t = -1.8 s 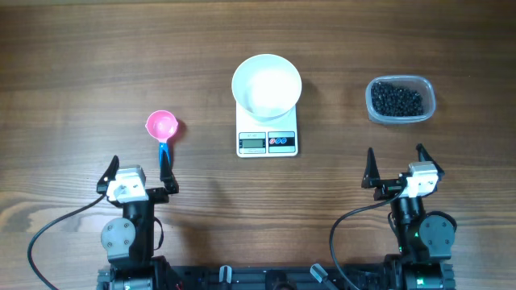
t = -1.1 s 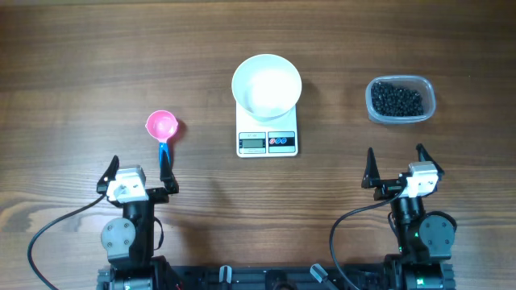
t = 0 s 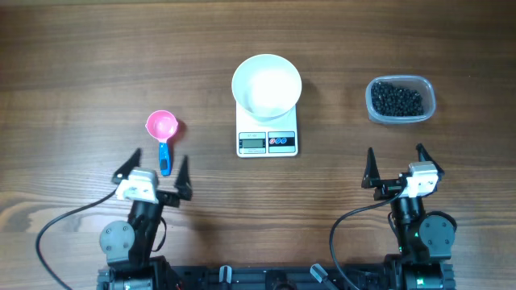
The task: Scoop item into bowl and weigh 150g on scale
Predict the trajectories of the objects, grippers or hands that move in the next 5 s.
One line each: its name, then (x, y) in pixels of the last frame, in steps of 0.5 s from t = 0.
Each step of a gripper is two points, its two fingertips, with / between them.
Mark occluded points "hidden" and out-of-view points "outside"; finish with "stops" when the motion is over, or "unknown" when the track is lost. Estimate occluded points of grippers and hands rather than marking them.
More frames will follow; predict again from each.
robot's left gripper: (139, 150)/(183, 156) (168, 146)/(209, 177) (175, 143)/(214, 141) (160, 160)/(203, 151) (160, 163)/(203, 153) (158, 172)/(201, 161) (135, 153)/(179, 135) (107, 158)/(146, 131) (129, 169)/(161, 141) (130, 169)/(162, 143) (142, 174)/(172, 154)

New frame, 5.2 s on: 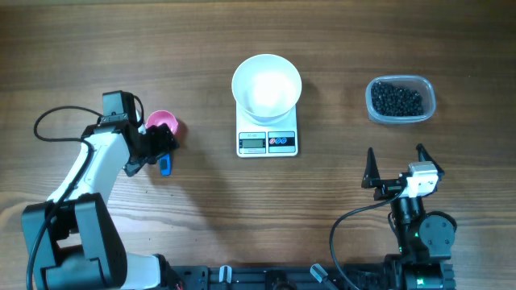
pink scoop with blue handle: (163, 138) (163, 138) (162, 138) (159, 136) (165, 137) (186, 142) (208, 147) (250, 133) (273, 97) (275, 85) (283, 78)
robot's left gripper: (144, 161)/(173, 143) (153, 158)/(172, 148) (159, 152)/(169, 147) (167, 147)/(170, 145) (166, 128)/(166, 128) (199, 141)/(199, 141) (223, 161)/(223, 161) (257, 130)/(257, 130) (291, 109)/(291, 109) (294, 107)/(294, 107) (300, 91)/(301, 91)
robot's right gripper: (371, 149)/(416, 145) (371, 149)/(416, 145) (371, 149)/(416, 145) (371, 149)/(416, 145) (371, 149)/(416, 145) (371, 149)/(416, 145) (371, 149)/(416, 145) (367, 149)/(412, 143) (368, 170)/(350, 161) (341, 147)/(343, 144) (349, 134)/(338, 139)

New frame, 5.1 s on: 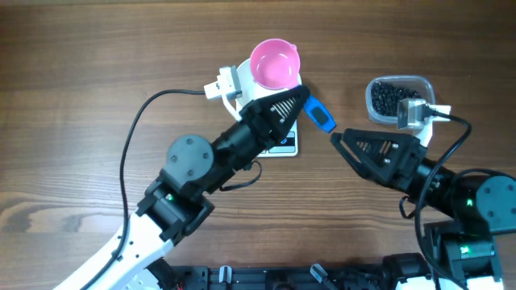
pink scoop with blue handle: (285, 77) (287, 72) (289, 72) (287, 71) (287, 70) (302, 77) (328, 87) (347, 102) (349, 119) (352, 116) (356, 109)
robot's left gripper: (306, 90)/(306, 90) (309, 85)/(309, 85) (310, 83)/(311, 83) (310, 82)/(310, 82) (309, 81)/(309, 81) (309, 103)/(324, 89) (271, 171)/(306, 165) (219, 162)/(258, 150) (219, 162)/(258, 150) (219, 162)/(258, 150) (215, 170)/(255, 158)
robot's right gripper: (344, 133)/(332, 136) (326, 98)/(319, 105) (322, 104)/(316, 110) (322, 100)/(318, 104) (321, 102)/(319, 104) (320, 101)/(320, 102) (346, 114)/(347, 115) (373, 130)/(375, 131) (370, 146)/(372, 148) (374, 146)/(376, 147) (376, 133)/(379, 134)

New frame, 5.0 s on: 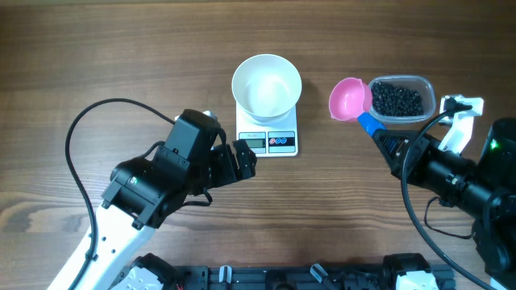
pink scoop with blue handle: (356, 109) (355, 119) (351, 123) (349, 122) (352, 117) (361, 107) (369, 98) stops
robot's left gripper: (215, 169)/(255, 157) (215, 170)/(255, 158) (215, 170)/(255, 158) (215, 170)/(255, 158) (215, 170)/(255, 158) (222, 167)/(262, 158) (189, 167)/(230, 156) (237, 153)/(276, 147) (235, 146)/(272, 141) stops
robot's right gripper: (376, 136)/(378, 137) (375, 137)/(377, 138) (373, 145)/(375, 146) (369, 144)/(372, 145) (371, 136)/(373, 137) (386, 121)/(389, 122) stops

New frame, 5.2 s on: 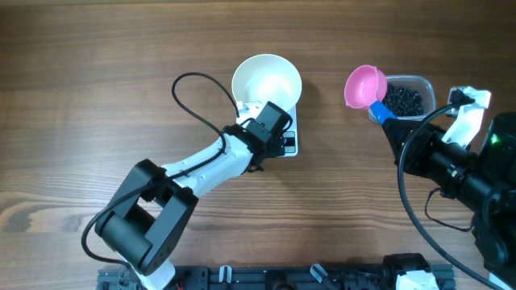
pink scoop with blue handle: (372, 95) (372, 95) (371, 95) (370, 94) (370, 94) (377, 82) (383, 72) hidden (510, 2) hidden hidden
robot's left gripper: (237, 144)/(273, 140) (234, 146)/(269, 141) (234, 145)/(270, 141) (234, 145)/(270, 141) (233, 148)/(270, 145) (206, 162)/(249, 159) (163, 186)/(207, 179) stops
robot's right gripper: (386, 123)/(389, 124) (386, 123)/(389, 124) (385, 122)/(388, 123) (385, 121)/(387, 122) (385, 121)/(387, 122) (384, 119)/(387, 120) (406, 83)/(409, 84) outside (506, 17)/(510, 19) (492, 22)/(495, 24) outside

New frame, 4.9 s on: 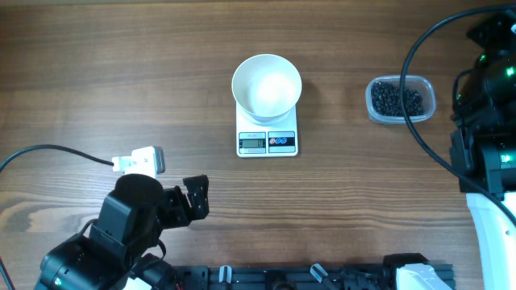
pink scoop with blue handle: hidden hidden hidden hidden hidden (454, 2) hidden hidden hidden hidden (397, 40)
robot's left gripper: (162, 186)/(206, 179) (162, 186)/(206, 179) (162, 186)/(206, 179) (162, 186)/(206, 179) (162, 186)/(206, 179) (170, 169)/(215, 168) (194, 162)/(237, 171) (198, 161)/(241, 168) stops
robot's right gripper: outside outside outside outside outside (463, 17)/(466, 19) (440, 27)/(443, 28) outside outside outside (409, 74)/(411, 75)

